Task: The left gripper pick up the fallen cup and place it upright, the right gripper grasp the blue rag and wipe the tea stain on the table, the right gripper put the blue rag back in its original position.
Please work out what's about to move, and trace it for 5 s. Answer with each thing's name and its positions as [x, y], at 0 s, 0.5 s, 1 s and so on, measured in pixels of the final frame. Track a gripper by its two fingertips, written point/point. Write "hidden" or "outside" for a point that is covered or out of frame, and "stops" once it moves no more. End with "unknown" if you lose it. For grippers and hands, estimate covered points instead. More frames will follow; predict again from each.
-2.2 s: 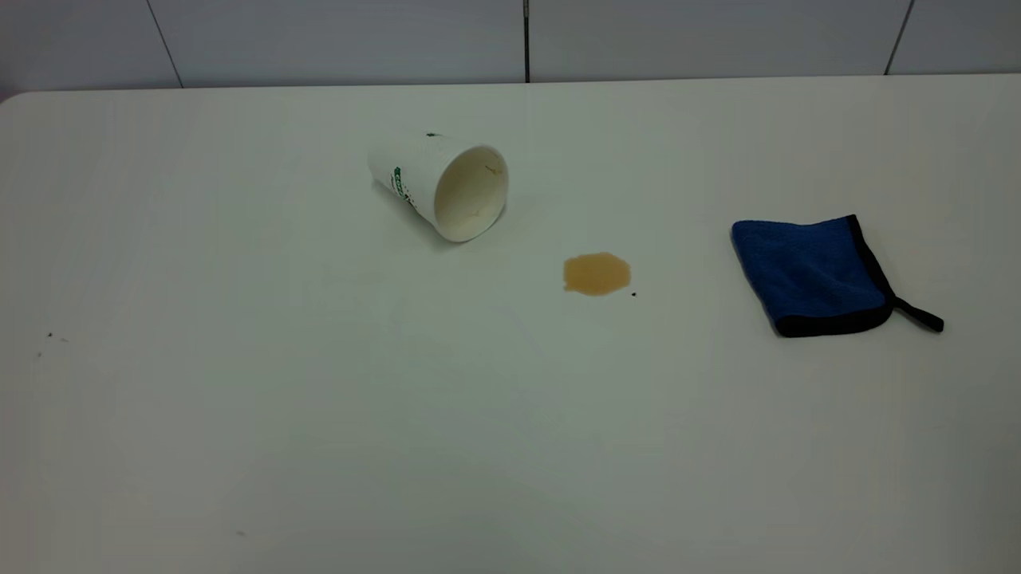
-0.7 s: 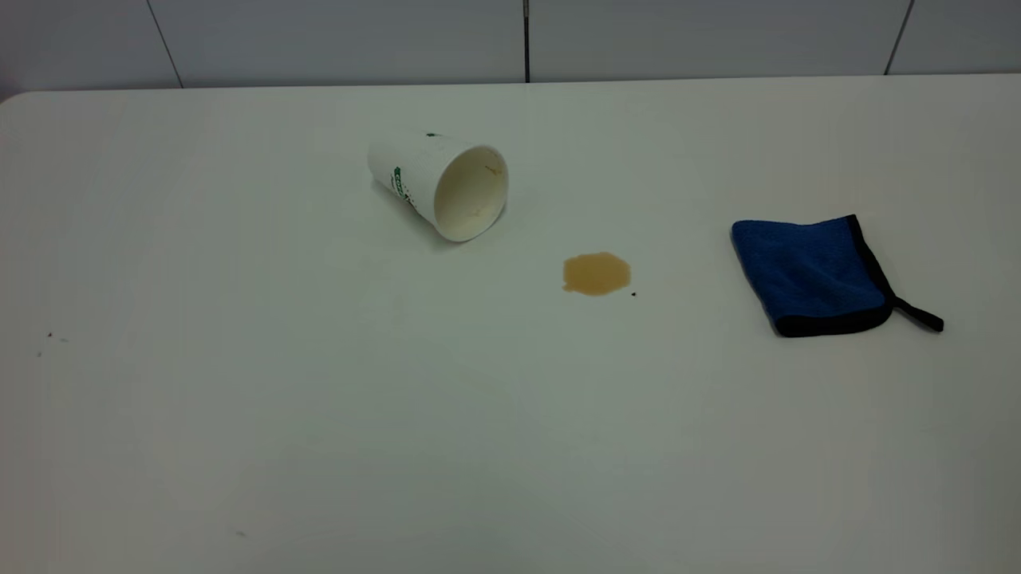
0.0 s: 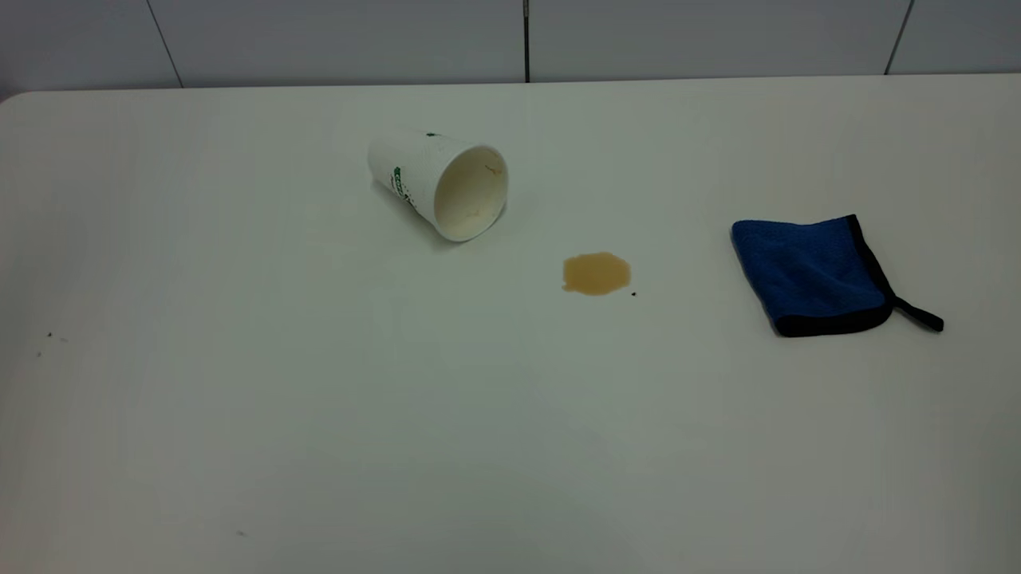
white paper cup: [440, 187] [440, 187] [440, 187] [440, 187] [440, 187] [436, 182] [421, 171] [403, 162] [409, 175] [415, 187] [415, 188]
robot's left gripper: outside [70, 15]/[149, 41] [409, 96]/[471, 125] [444, 111]/[497, 152] [434, 129]/[481, 173] [421, 136]/[464, 182] [415, 111]/[448, 147] [387, 98]/[388, 100] [385, 109]/[385, 109] [374, 149]/[375, 149] [365, 158]/[387, 162]

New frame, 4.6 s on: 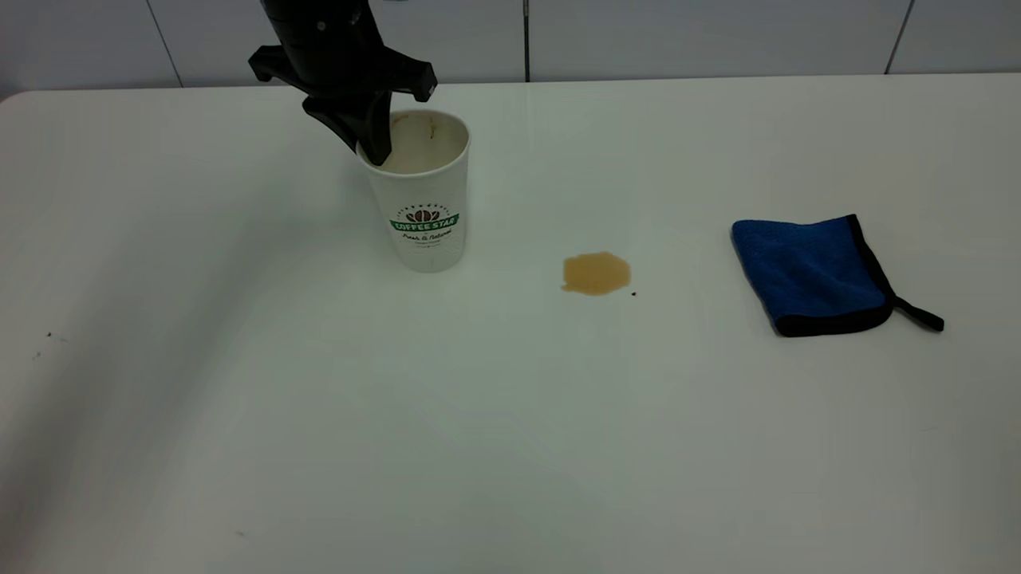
robot's left gripper: [377, 155]/[378, 155] [359, 147]/[393, 153] outside outside outside outside outside stops

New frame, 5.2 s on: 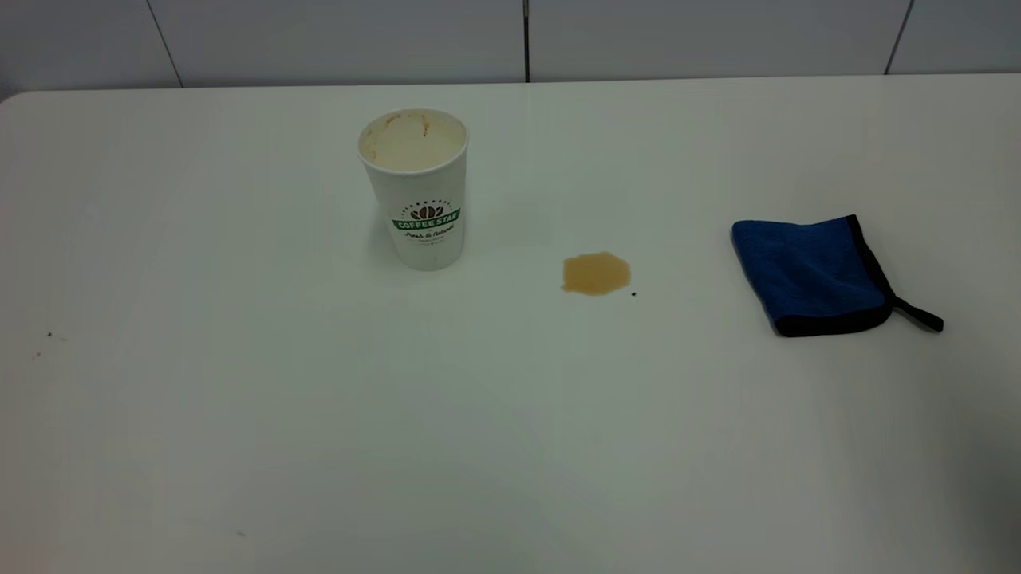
blue rag with black trim: [817, 276] [817, 276] [817, 276] [818, 274] [723, 257] [606, 260] [658, 313] [684, 280] [673, 289] [821, 267] [833, 263]
robot's right gripper: outside [896, 139]/[973, 136] [806, 222]/[867, 216] [803, 271]/[835, 268] [726, 243]/[732, 241] [599, 247]/[604, 245] [638, 332]/[642, 330] [680, 247]/[685, 245] [662, 298]/[667, 295] [836, 253]/[843, 252] [806, 189]/[863, 185]

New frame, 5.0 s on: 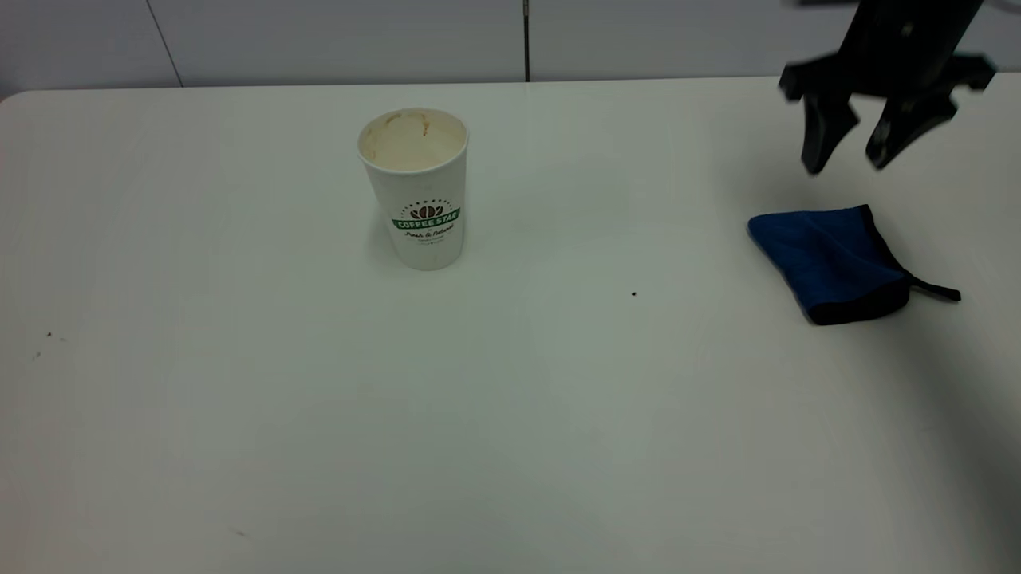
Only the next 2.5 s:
robot's right gripper: [811, 162]/[872, 159] outside outside outside outside outside

